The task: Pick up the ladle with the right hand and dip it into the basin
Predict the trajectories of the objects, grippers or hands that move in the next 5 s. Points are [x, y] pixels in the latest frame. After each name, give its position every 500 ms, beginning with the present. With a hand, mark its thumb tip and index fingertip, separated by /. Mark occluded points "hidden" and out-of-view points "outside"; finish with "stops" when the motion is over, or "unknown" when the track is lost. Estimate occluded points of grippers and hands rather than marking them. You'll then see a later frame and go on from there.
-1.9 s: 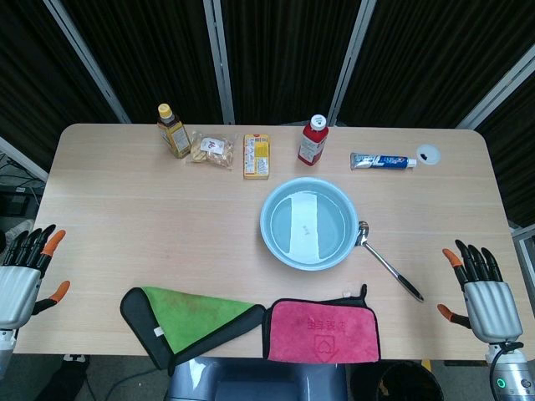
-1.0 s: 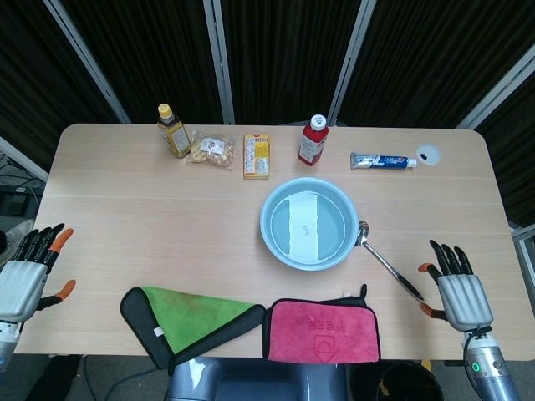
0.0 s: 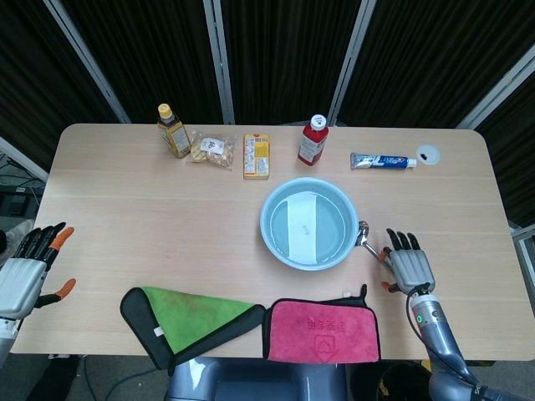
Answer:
left robot hand: [74, 280]/[73, 228] [77, 280]/[76, 229] [79, 281]/[79, 230] [83, 283]/[84, 232] [85, 285]/[87, 234] [85, 285]/[87, 233] [85, 285]/[88, 233] [84, 283]/[88, 233] [81, 280]/[85, 233] stops
right robot hand: [383, 283]/[381, 258] [391, 278]/[391, 253] [393, 278]/[394, 254] [394, 279]/[398, 256] [392, 284]/[397, 261] [388, 284]/[394, 262] [388, 283]/[394, 262] [390, 280]/[395, 263] [393, 275]/[395, 267] [396, 276]/[396, 270] [403, 277]/[403, 272]

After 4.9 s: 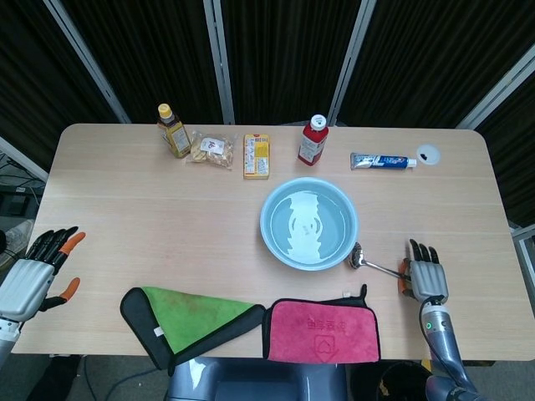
metal ladle with black handle: [385, 267] [393, 264] [404, 261] [419, 254] [430, 243] [407, 251] [375, 261] [353, 257] [337, 252] [329, 248] [321, 249]
left robot hand: [79, 279]/[84, 233] [79, 280]/[85, 234] [82, 282]/[89, 237] [84, 284]/[92, 238] [87, 285]/[96, 240] [88, 285]/[97, 240] [86, 285]/[95, 240] [86, 285]/[94, 239] [85, 283]/[93, 239] stops
right robot hand: [400, 278]/[400, 272] [414, 274]/[414, 268] [426, 270]/[426, 264] [441, 263]/[442, 258] [452, 255]/[453, 249] [429, 261]/[430, 256] [398, 269]/[399, 263] [378, 265]/[377, 259] [361, 259]/[360, 253] [350, 254]/[349, 249] [345, 254]/[344, 248]

